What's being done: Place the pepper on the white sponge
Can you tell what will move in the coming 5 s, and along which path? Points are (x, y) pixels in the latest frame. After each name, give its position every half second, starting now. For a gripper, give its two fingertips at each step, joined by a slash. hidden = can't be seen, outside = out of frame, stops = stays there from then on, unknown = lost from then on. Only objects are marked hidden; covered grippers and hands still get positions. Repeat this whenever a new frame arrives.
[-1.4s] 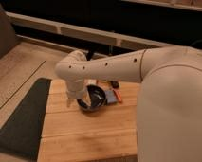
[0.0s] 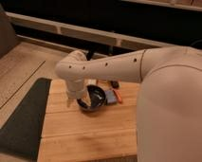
robot's right gripper: (70, 107)/(90, 105) (70, 107)/(90, 105) (81, 92)/(100, 89) (84, 86)/(103, 83) (89, 96)/(106, 91) (103, 88)/(120, 84) (106, 87)/(123, 83) (122, 90)/(139, 88) (122, 87)/(138, 87) (112, 91)/(126, 89) (112, 92)/(126, 90)

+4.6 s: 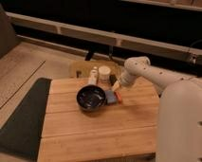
red chili pepper: (118, 96) (118, 96) (118, 96) (118, 96) (119, 94) (117, 93) (116, 90) (114, 86) (110, 88) (109, 90) (109, 91)
robot's right gripper: (112, 91)/(126, 90) (112, 92)/(126, 90) (114, 95)/(128, 93) (116, 97)/(130, 95) (115, 98)/(127, 96) (118, 95)/(121, 95) (118, 93)/(119, 93) (115, 88)/(116, 88) (111, 92)/(112, 92) (109, 94)/(112, 94) (104, 96)/(117, 93)

